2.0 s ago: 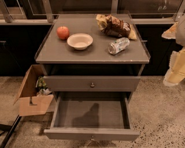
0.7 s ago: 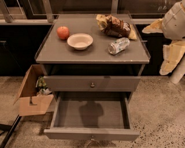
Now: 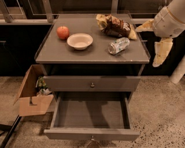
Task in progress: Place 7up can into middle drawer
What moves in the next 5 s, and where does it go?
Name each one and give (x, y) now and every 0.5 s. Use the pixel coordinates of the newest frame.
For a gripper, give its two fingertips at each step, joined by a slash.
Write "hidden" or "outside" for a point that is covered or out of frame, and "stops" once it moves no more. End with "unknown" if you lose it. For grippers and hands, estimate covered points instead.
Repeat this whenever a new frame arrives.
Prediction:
robot gripper: (135, 30)/(154, 66) (136, 30)/(153, 66) (135, 30)/(152, 64) (133, 30)/(150, 60) (128, 28)/(146, 56) (121, 25)/(138, 52) (109, 23)/(125, 49) (110, 27)/(125, 52) (109, 30)/(124, 54) (108, 33)/(122, 54) (110, 39)/(117, 51)

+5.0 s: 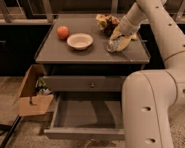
silver and green 7up can: (117, 45) (117, 45) (121, 38) (128, 30) (132, 31) (130, 35) (128, 39) (126, 52) (126, 60) (126, 66) (127, 72)
robot gripper: (110, 39)/(117, 51) (110, 39)/(117, 51) (115, 32)/(121, 45) (124, 22)/(127, 39) (128, 21)/(128, 41) (127, 25)/(127, 45) (125, 29)/(125, 49) (124, 42)/(122, 61) (124, 50)/(121, 69) (125, 57)/(121, 74) (125, 63)/(121, 80)

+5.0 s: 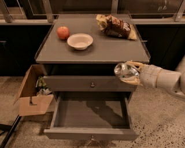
silver and green 7up can: (127, 72) (125, 79) (125, 84) (125, 88) (123, 92) (121, 96) (119, 100) (117, 104) (115, 108) (114, 109) (113, 110)
robot gripper: (125, 63)/(121, 80) (125, 71)/(120, 86) (125, 76)/(120, 91) (125, 81)/(120, 94) (124, 85)/(118, 98) (122, 90)/(116, 102) (121, 94)/(115, 105) (119, 98)/(113, 109) (117, 102)/(111, 112) (115, 104)/(110, 114) (115, 104)/(110, 114)

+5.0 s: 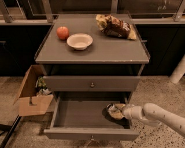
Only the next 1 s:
robot gripper: (115, 104)/(110, 114) (116, 103)/(109, 115) (119, 100)/(109, 118)

